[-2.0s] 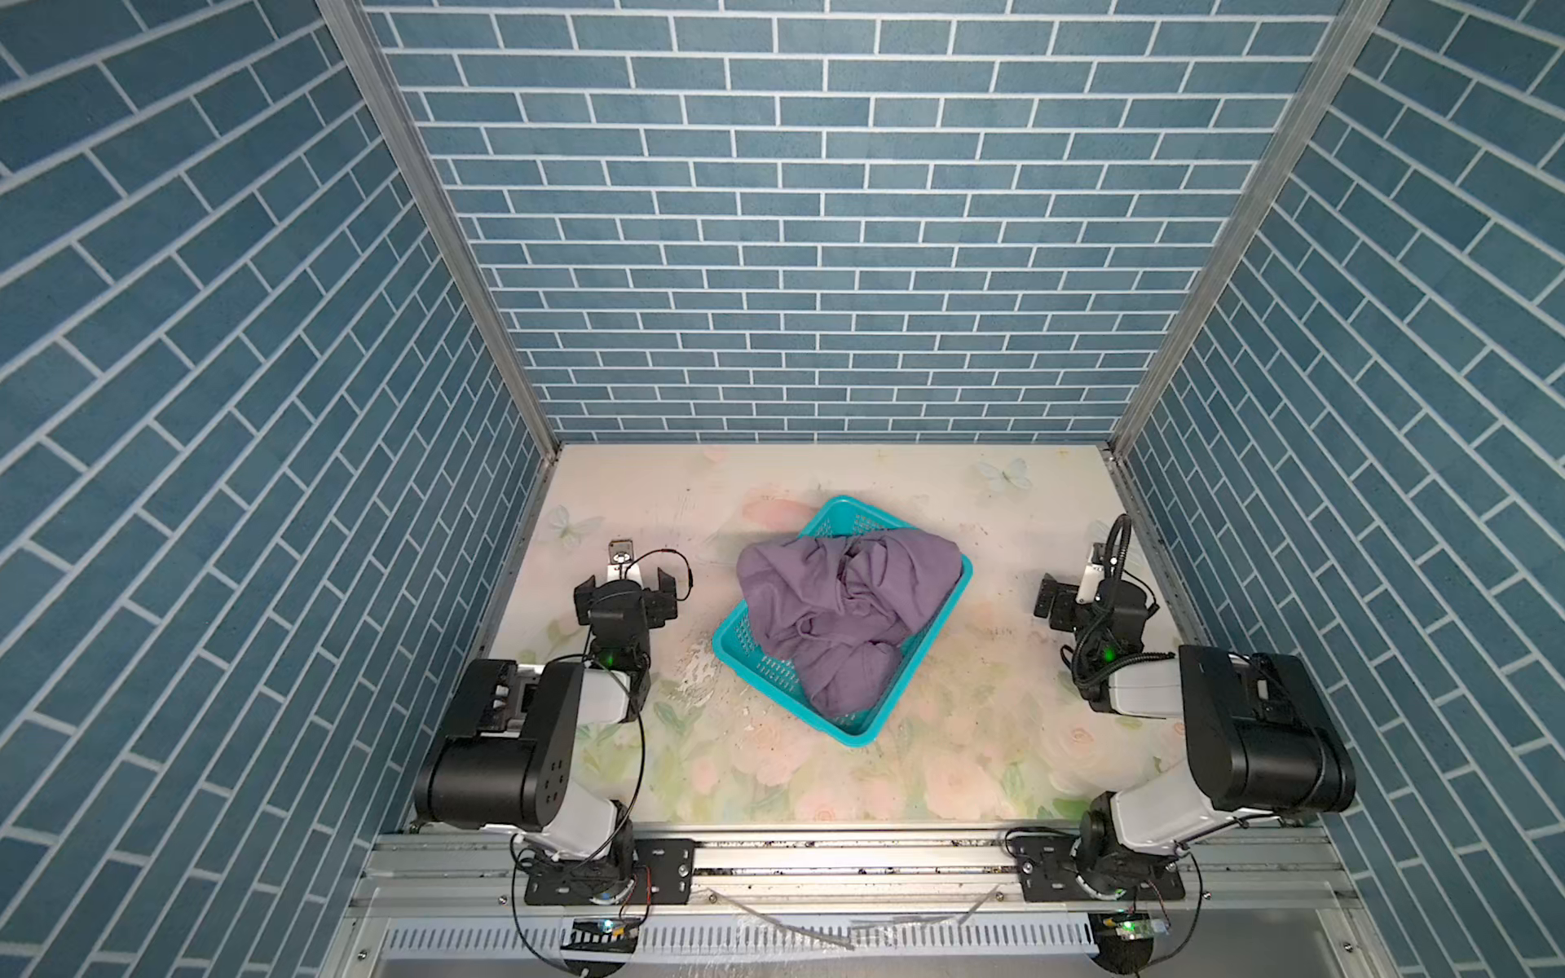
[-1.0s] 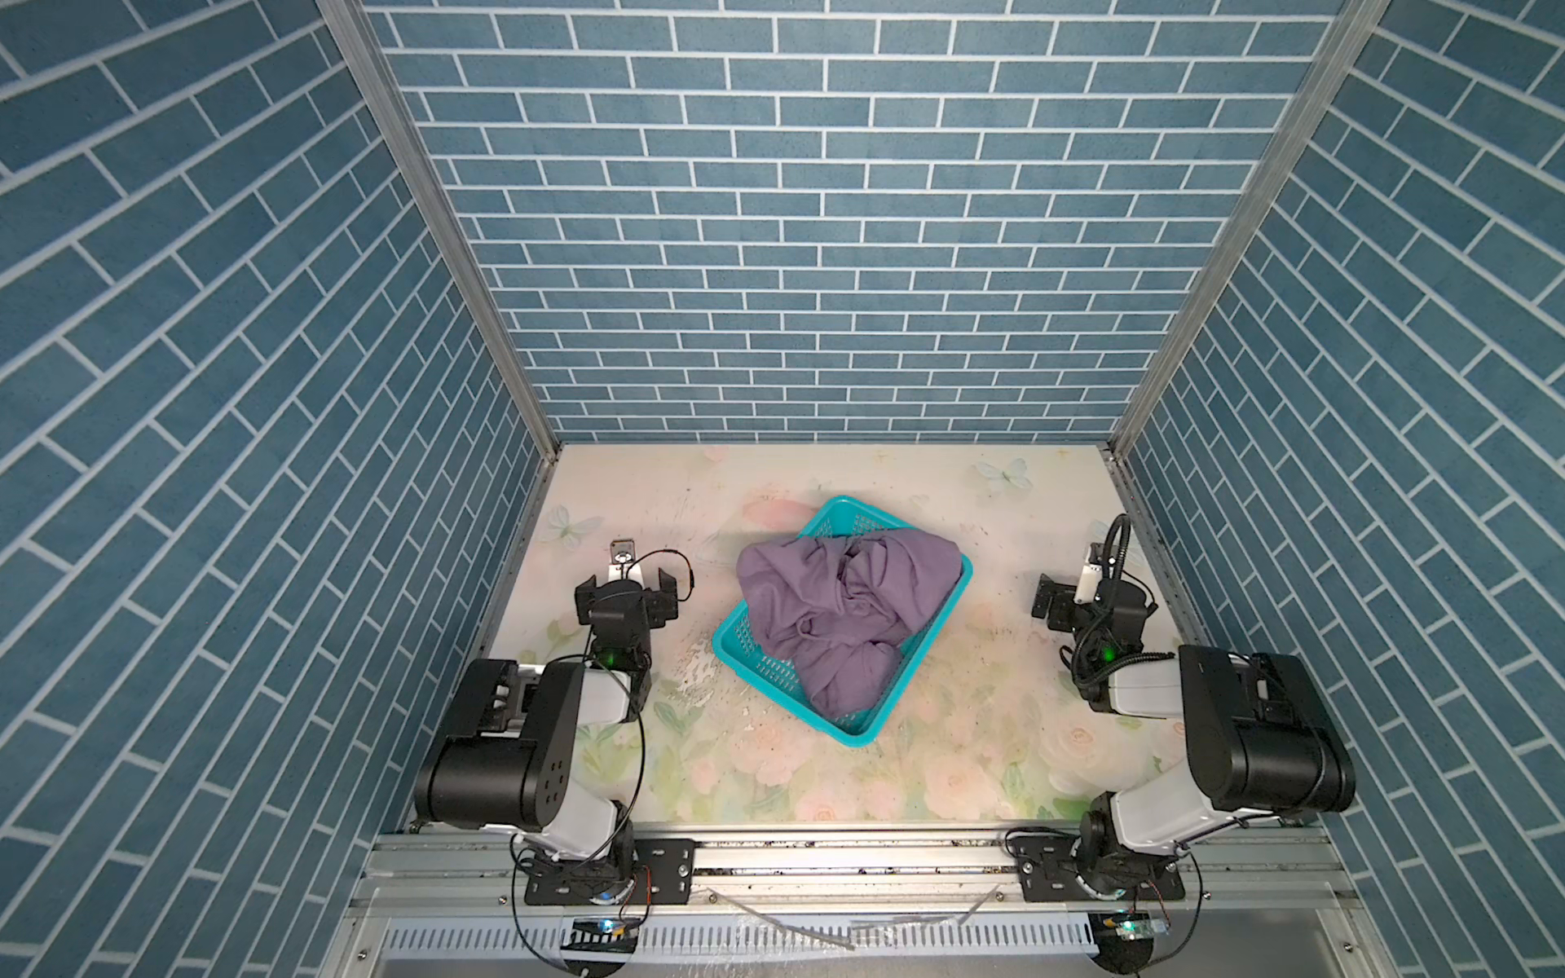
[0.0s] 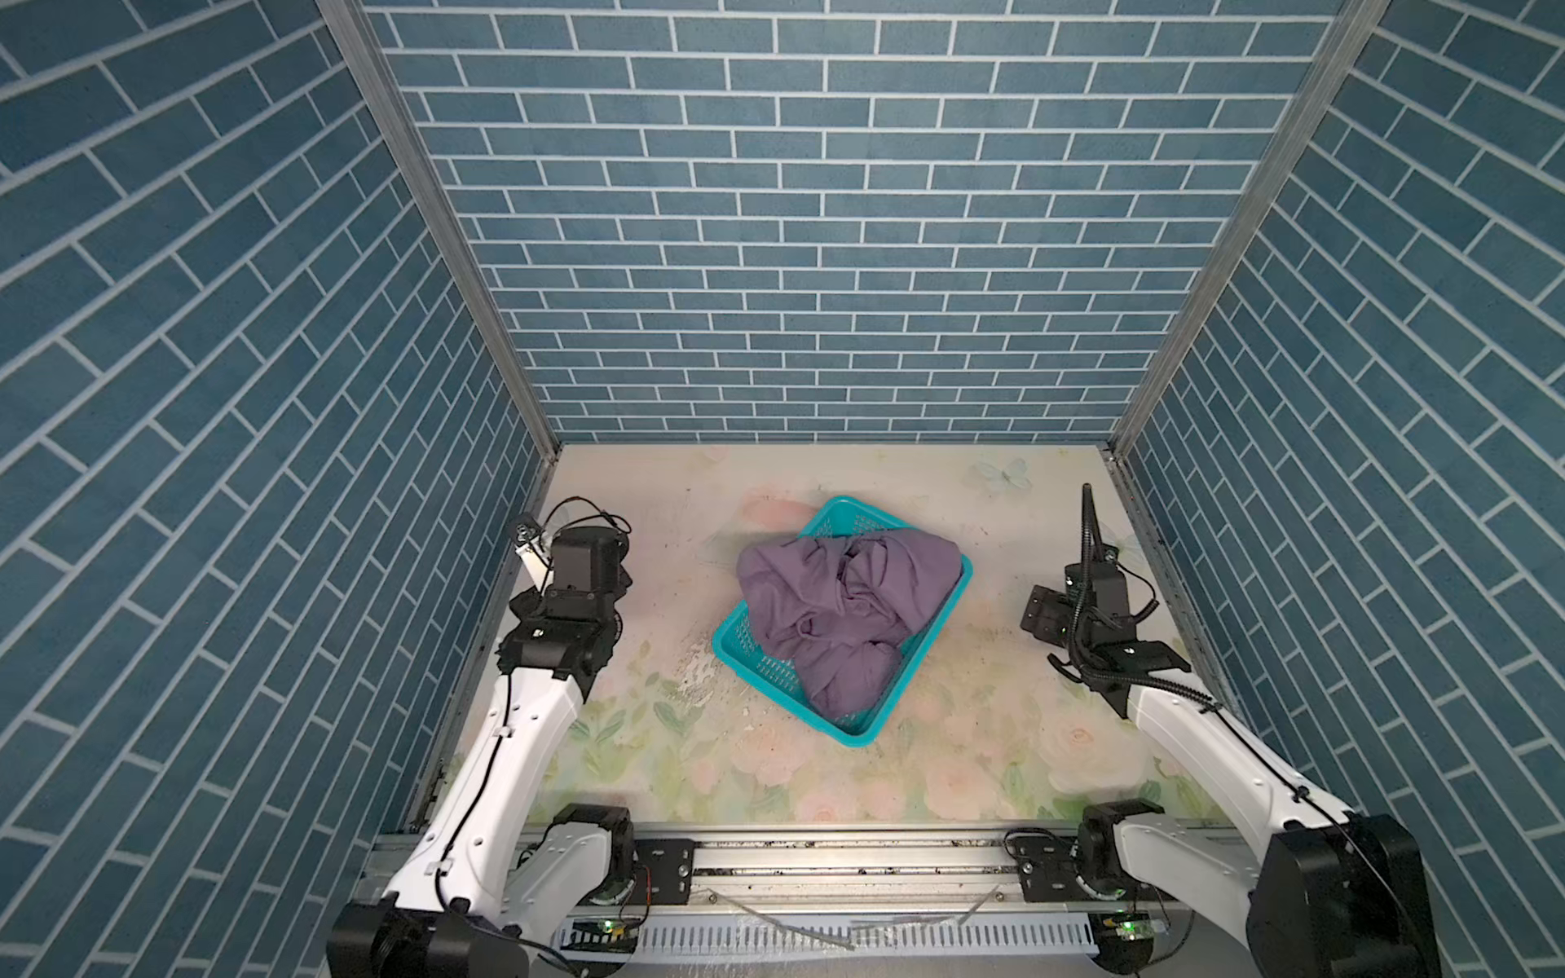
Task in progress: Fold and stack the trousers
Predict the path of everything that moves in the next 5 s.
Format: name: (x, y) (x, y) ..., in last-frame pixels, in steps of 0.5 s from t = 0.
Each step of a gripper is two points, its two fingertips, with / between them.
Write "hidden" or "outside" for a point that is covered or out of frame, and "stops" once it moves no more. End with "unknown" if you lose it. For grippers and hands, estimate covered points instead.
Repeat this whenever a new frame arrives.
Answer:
purple trousers: (844, 606) (844, 606) (890, 609) (988, 614) (992, 619) (997, 612) (964, 593) (875, 571) (829, 578) stops
teal plastic basket: (844, 619) (844, 619) (895, 619) (1005, 621) (1015, 626) (1015, 626) (1008, 625) (990, 622) stops
robot's left gripper: (539, 593)/(592, 557) (630, 640)/(667, 620) (763, 623)/(776, 620) (902, 582)/(913, 581) (848, 572)/(867, 569) (738, 544)/(771, 534) (650, 545)/(716, 518) (587, 564)/(659, 532) (602, 573)/(673, 547) (748, 563)/(810, 557) (836, 578)/(890, 580)
robot's right gripper: (1035, 598)/(1089, 616) (989, 629)/(1026, 639) (974, 578)/(1003, 587) (990, 563)/(1047, 578) (985, 592)/(1042, 606) (1020, 575)/(1020, 575) (997, 469)/(999, 469) (810, 457)/(812, 456) (785, 528)/(818, 514) (962, 547)/(1005, 550) (959, 604)/(1000, 608)

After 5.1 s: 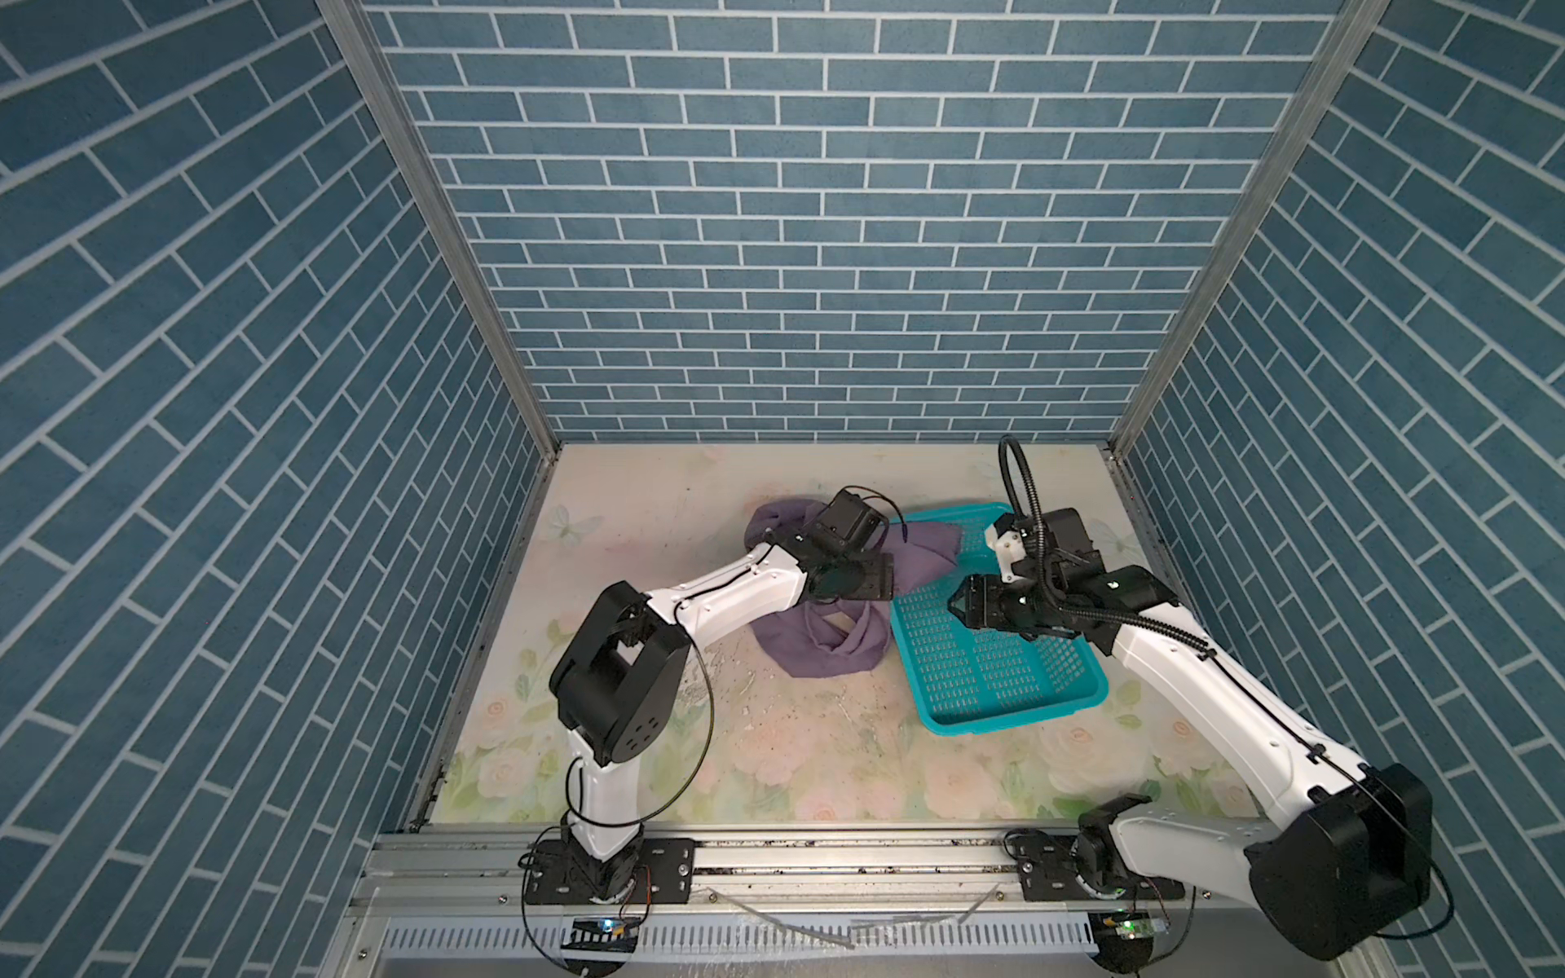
purple trousers: (831, 582) (844, 584) (797, 589) (753, 601) (753, 601) (753, 601) (756, 591) (779, 538) (802, 515) (706, 592) (702, 592)
teal plastic basket: (983, 621) (998, 626) (1020, 619) (1091, 592) (1085, 530) (1088, 508) stops
robot's left gripper: (849, 582)/(891, 582) (878, 567)/(882, 567) (761, 562)/(764, 561) (715, 572)/(718, 571) (718, 576)/(721, 575) (717, 576)/(721, 575) (719, 560)/(723, 559) (802, 469)/(805, 468) (732, 461)/(746, 457) (642, 567)/(692, 531) (717, 531)/(783, 530)
robot's right gripper: (948, 605)/(986, 609) (890, 645)/(926, 645) (921, 640)/(952, 639) (992, 597)/(1000, 597) (992, 531)/(998, 530) (997, 502)/(1026, 499) (990, 506)/(1033, 511) (923, 575)/(979, 577) (931, 553)/(987, 557) (911, 574)/(965, 576) (915, 578)/(970, 579)

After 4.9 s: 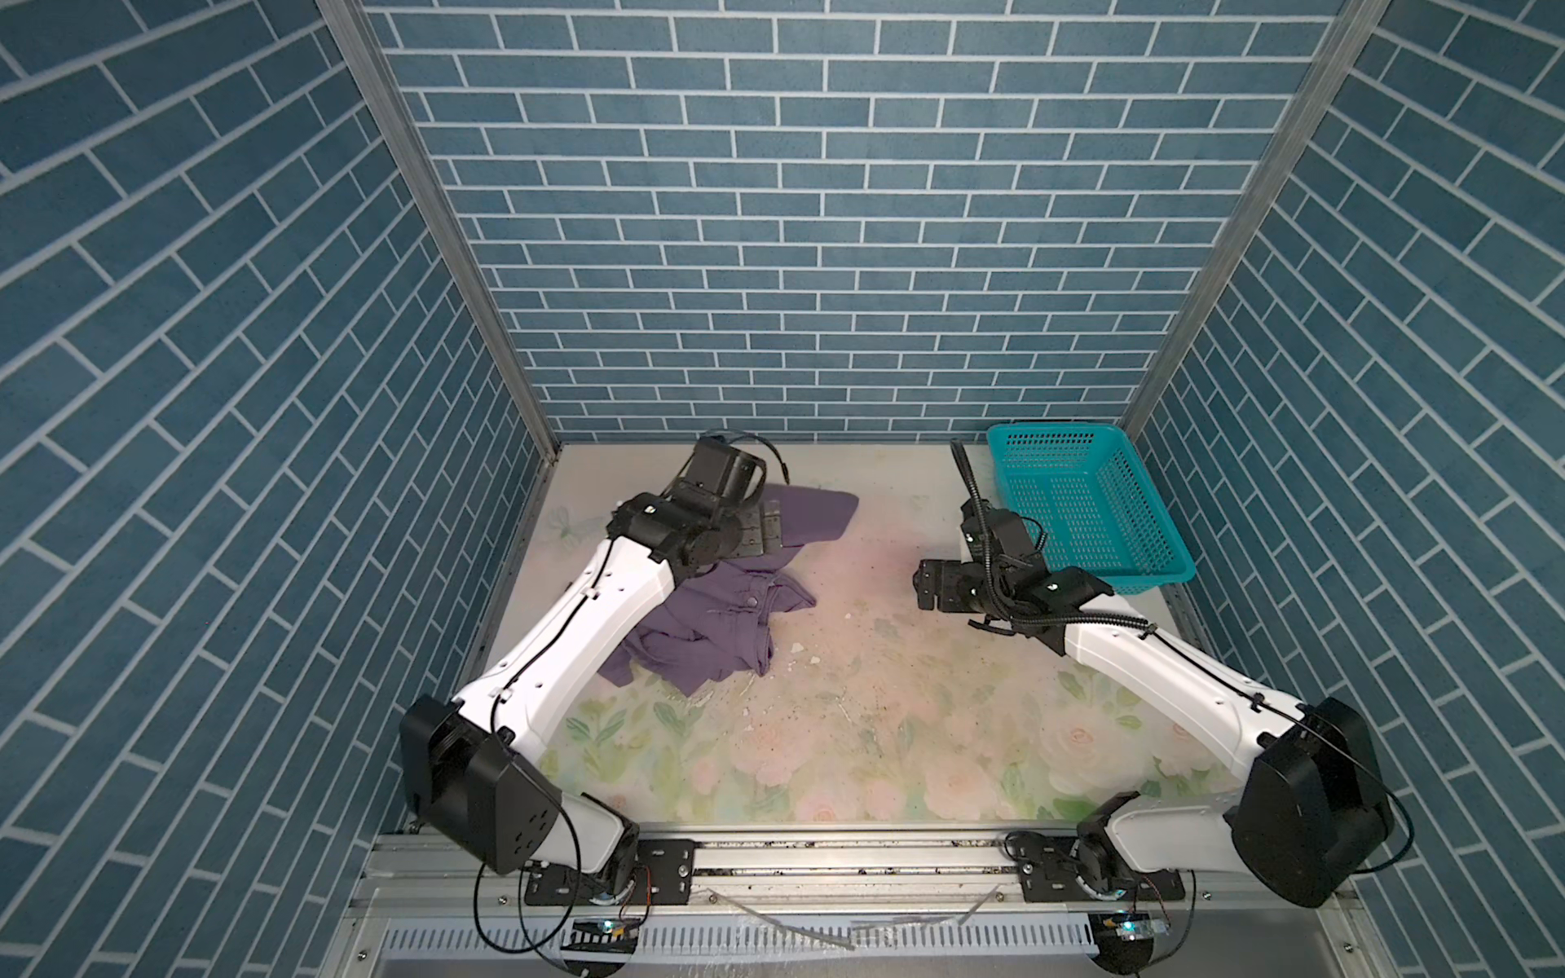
purple trousers: (702, 592) (701, 593) (698, 596) (792, 548) (797, 499) (775, 511) (748, 512) (721, 513) (722, 526) (727, 531) (753, 545)
robot's left gripper: (705, 532)/(770, 526) (744, 567)/(804, 580) (779, 612)/(781, 613) (870, 443)/(872, 443) (778, 353)/(780, 353) (778, 382)/(779, 381) (722, 368)/(724, 367) (690, 388)/(691, 387) (693, 406)/(694, 405) (699, 408)/(700, 406) (670, 451)/(699, 406)
robot's right gripper: (914, 578)/(969, 580) (920, 590)/(974, 591) (931, 595)/(986, 597) (948, 597)/(984, 599) (947, 590)/(986, 592) (921, 594)/(959, 595) (807, 541)/(854, 528) (734, 516)/(768, 510) (757, 530)/(782, 525) (751, 529)/(784, 522) (853, 447)/(853, 447)

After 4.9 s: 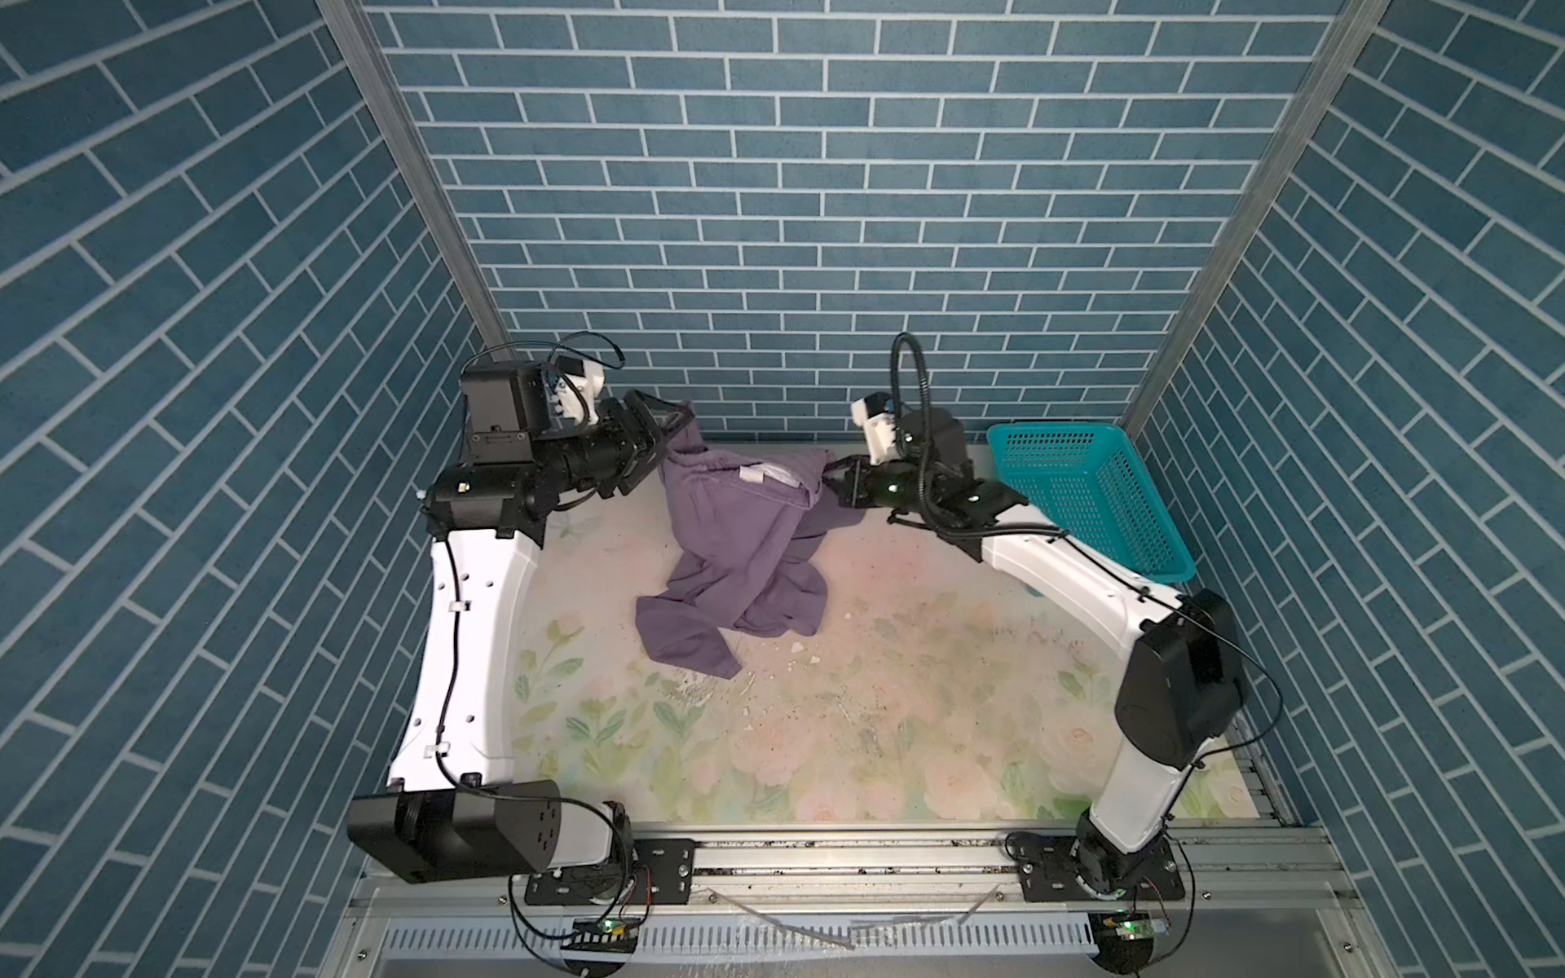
purple trousers: (741, 540) (802, 565) (802, 565) (802, 565) (762, 525) (737, 514) (755, 467) (815, 436) (810, 507) (778, 596) (787, 614)
robot's left gripper: (670, 447)/(692, 413) (754, 436)/(794, 427) (799, 498)/(858, 519) (820, 475)/(823, 476) (736, 350)/(741, 351) (682, 336)/(688, 338) (625, 350)/(632, 352) (630, 345)/(637, 346) (647, 379)/(653, 380) (648, 454)/(653, 455) (657, 503)/(662, 503)
robot's right gripper: (819, 470)/(820, 470) (840, 464)/(841, 464) (832, 467)/(833, 467) (843, 471)/(844, 471) (835, 572)/(867, 565) (750, 574)/(788, 565) (830, 410)/(830, 410) (946, 276)/(947, 276) (886, 385)/(887, 385) (917, 527)/(944, 525) (1021, 563)/(1063, 574)

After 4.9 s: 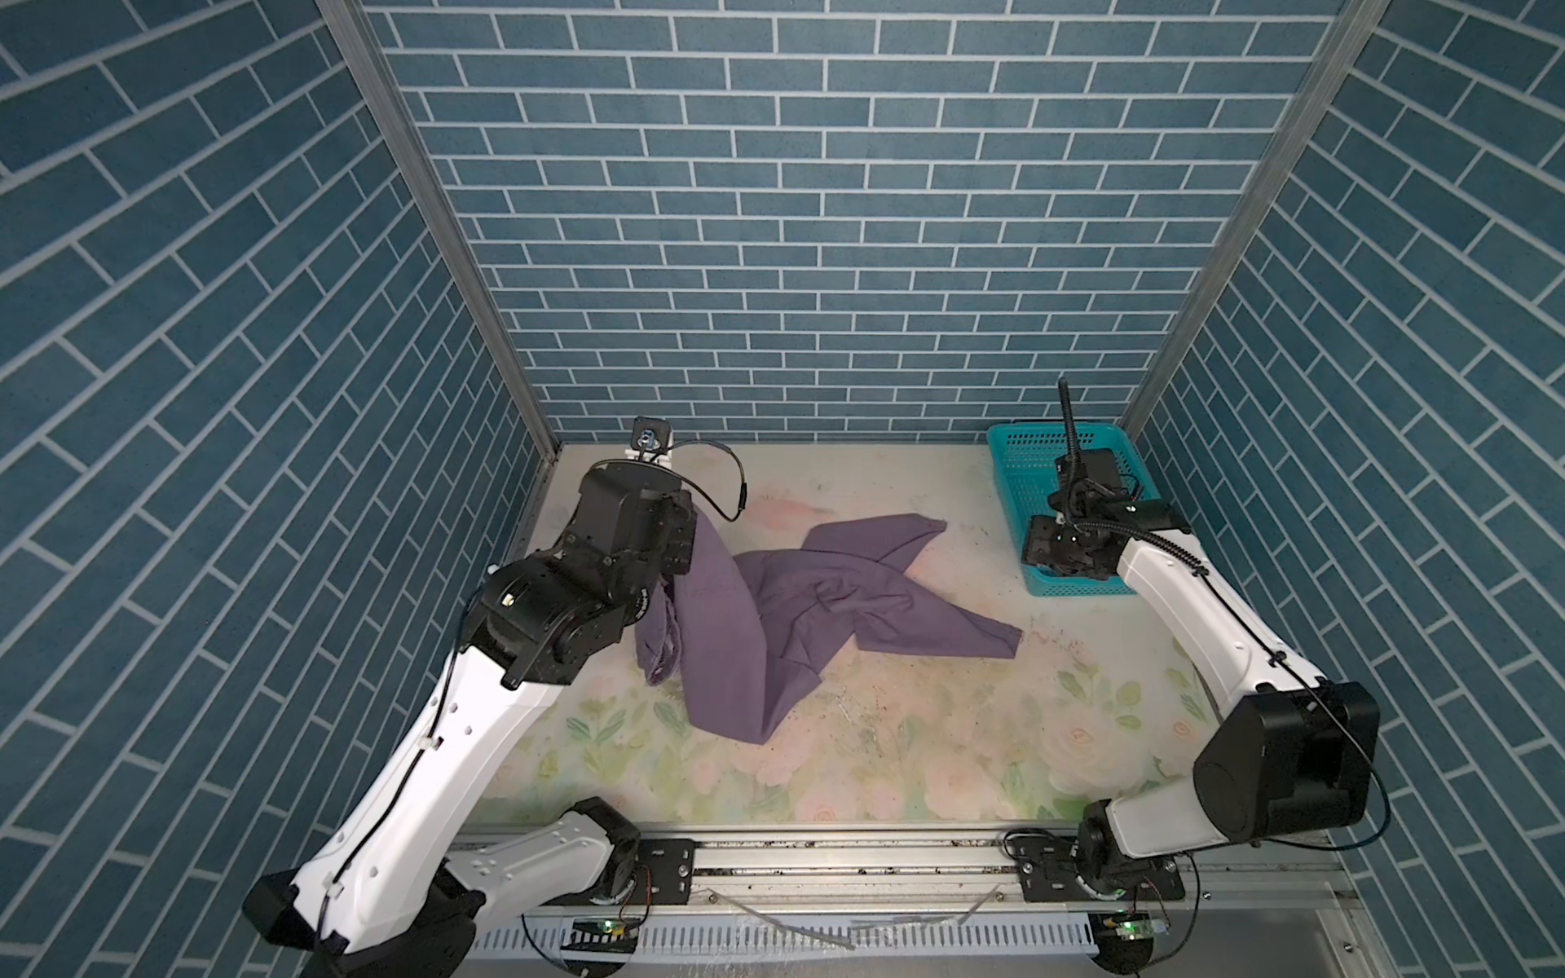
teal plastic basket: (1086, 506) (1086, 506) (1086, 506) (1046, 511) (1018, 513) (1017, 513) (1017, 513) (1036, 490) (1037, 461) stops
robot's left gripper: (656, 499)/(661, 499) (654, 505)/(658, 506) (658, 506)/(663, 507) (657, 506)/(662, 507) (640, 511)/(644, 512) (656, 514)/(661, 515) (644, 516)/(649, 516) (641, 525)/(646, 526) stops
robot's right gripper: (1028, 548)/(1071, 557) (980, 559)/(1017, 571) (1022, 525)/(1066, 536) (941, 554)/(977, 563) (941, 462)/(980, 470) (1065, 555)/(1104, 577) (1054, 557)/(1070, 572) (1056, 546)/(1059, 551) (1040, 512)/(1041, 517) (1008, 476)/(1014, 499) (1000, 466)/(1013, 497)

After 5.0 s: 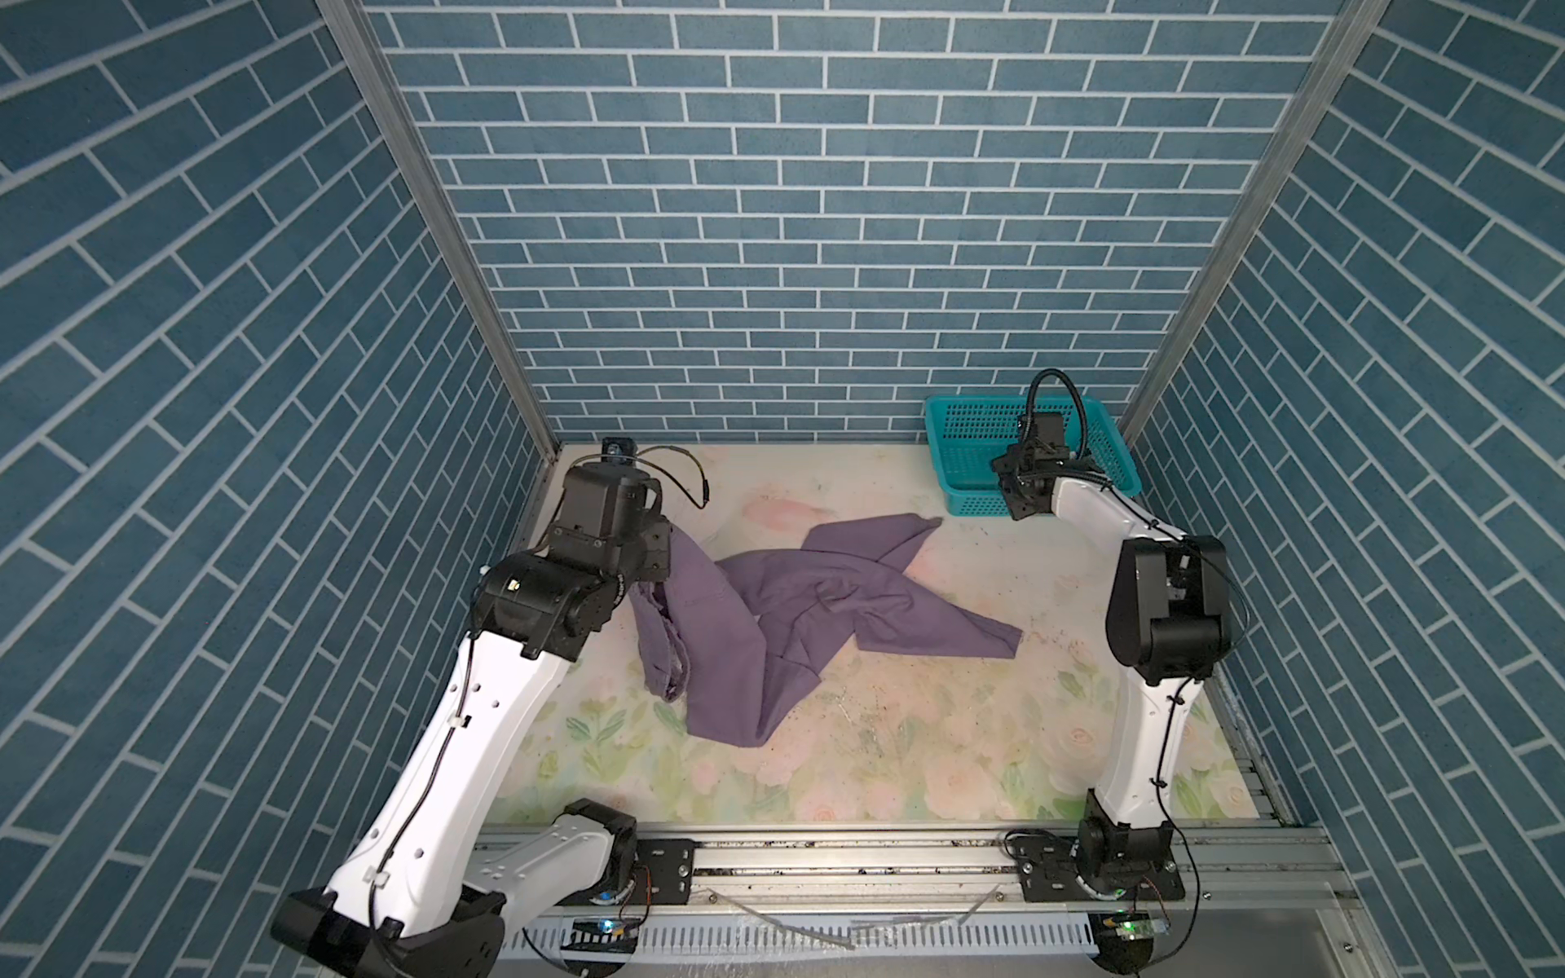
purple trousers: (785, 614) (765, 589) (743, 538) (719, 535) (714, 537) (724, 532) (803, 514) (812, 519) (768, 568) (751, 612) (746, 620)
robot's left gripper: (636, 527)/(641, 528) (616, 448)/(622, 448) (598, 370)/(604, 370) (545, 369)/(551, 368) (530, 369)/(536, 368) (523, 369)/(530, 368) (526, 394)/(533, 393) (586, 386)/(591, 385) (558, 493)/(563, 491) (540, 536)/(545, 534) (568, 534)/(572, 532)
robot's right gripper: (1000, 466)/(1013, 497) (963, 498)/(998, 522) (774, 603)/(826, 584) (704, 621)/(742, 598) (754, 650)/(799, 616) (748, 621)/(770, 612) (1013, 458)/(1014, 458) (1202, 418)/(1203, 419) (920, 477)/(921, 477) (899, 555)/(934, 554) (996, 639)/(1020, 647)

